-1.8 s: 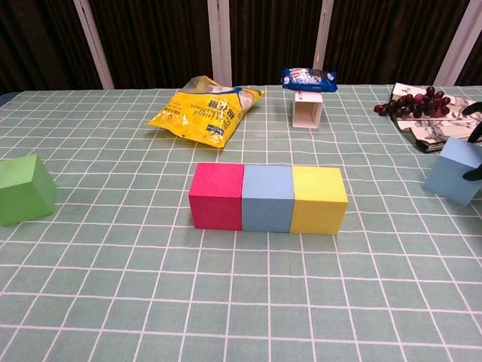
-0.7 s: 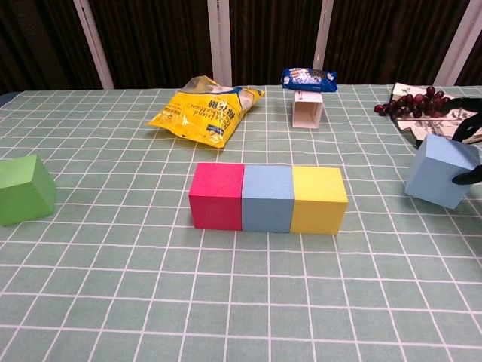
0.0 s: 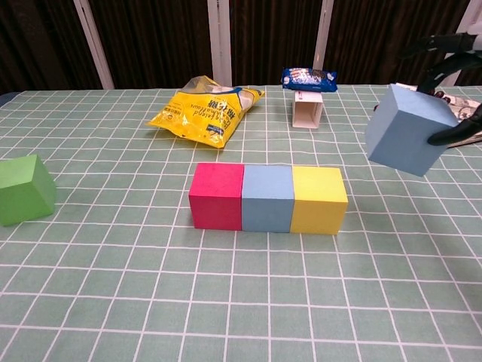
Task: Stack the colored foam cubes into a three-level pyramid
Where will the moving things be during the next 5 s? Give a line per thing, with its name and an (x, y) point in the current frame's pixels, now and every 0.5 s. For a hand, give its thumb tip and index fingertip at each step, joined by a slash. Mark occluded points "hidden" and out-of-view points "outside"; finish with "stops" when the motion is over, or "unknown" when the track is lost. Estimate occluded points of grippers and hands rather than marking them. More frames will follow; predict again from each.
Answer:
light blue foam cube: (410, 130) (344, 124) (304, 128) (289, 137) (293, 149) (298, 154) (300, 158) stops
right robot hand: (429, 141)/(418, 95) (361, 136)/(352, 87) (318, 141)/(310, 92) (302, 150)/(293, 102) (304, 161)/(296, 114) (307, 166)/(300, 120) (309, 169)/(303, 124) (308, 171)/(303, 126) stops

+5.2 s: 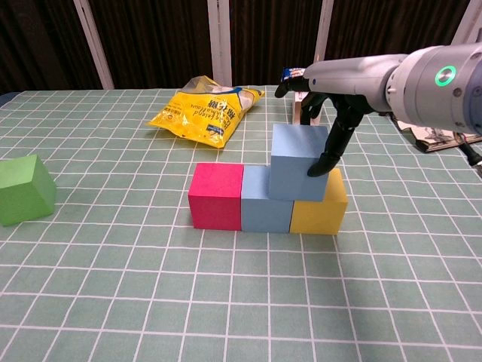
right robot hand: (309, 174)/(304, 127) (313, 176)/(293, 104) (348, 177)/(319, 96) (435, 175)/(395, 87) outside outside outside outside outside outside outside

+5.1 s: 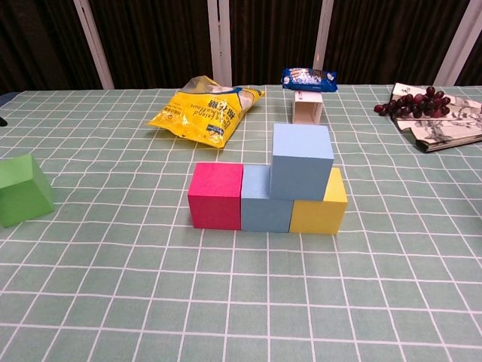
green foam cube: (18, 190) (26, 184) (62, 160) (129, 128) (177, 128) (199, 137) (218, 143) (225, 149) (234, 153) (226, 150) (231, 155)
left robot hand: outside outside (50, 172)/(49, 133) (114, 138)/(124, 97) (162, 135)/(175, 96) (185, 144)/(199, 105) (206, 149)/(218, 110) (213, 156)/(224, 116) (222, 161)/(233, 121) (215, 158)/(225, 118) (221, 164)/(229, 122)

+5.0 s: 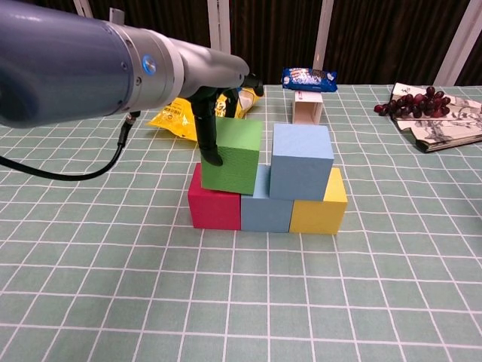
green foam cube: (231, 155) (234, 154) (240, 154) (240, 157) stops
left robot hand: (221, 164)/(229, 122) (224, 163)/(231, 121) (230, 164)/(236, 122) (230, 167)/(235, 124) (231, 168)/(235, 125) (231, 169)/(236, 125) (233, 170)/(237, 126) (224, 170)/(236, 121) (216, 150)/(234, 82) (161, 90)/(175, 9) (56, 106)/(66, 6)

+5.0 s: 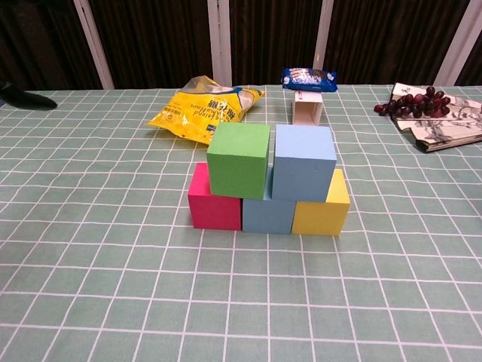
purple foam cube: hidden hidden hidden hidden hidden hidden hidden (465, 44) (379, 44) (358, 54) (362, 66)
left robot hand: (56, 106)/(66, 6) (20, 119)/(31, 18) (13, 109)/(21, 9) (15, 106)/(23, 6) (16, 108)/(25, 9) (16, 123)/(29, 27) (17, 135)/(32, 44) (17, 139)/(33, 51) (12, 134)/(27, 50) outside outside
right robot hand: outside outside outside outside outside outside outside outside (383, 51)/(384, 8) (358, 63)/(360, 17) (360, 74)/(365, 28)

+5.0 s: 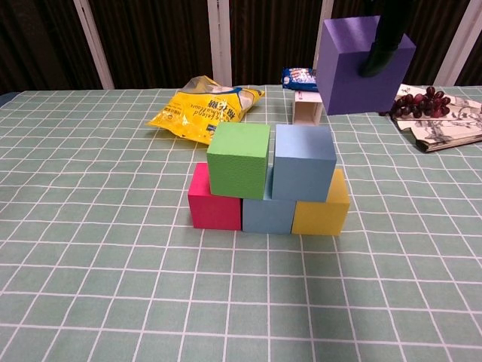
purple foam cube: (363, 65) (342, 78) (314, 83) (298, 93) (298, 95) (296, 101) (294, 106) (292, 111) stops
right robot hand: (361, 73)/(365, 27) (340, 84)/(349, 38) (311, 89)/(324, 45) (294, 99)/(309, 55) (293, 102)/(309, 58) (290, 108)/(307, 64) (288, 114)/(305, 69) (284, 117)/(301, 73) stops

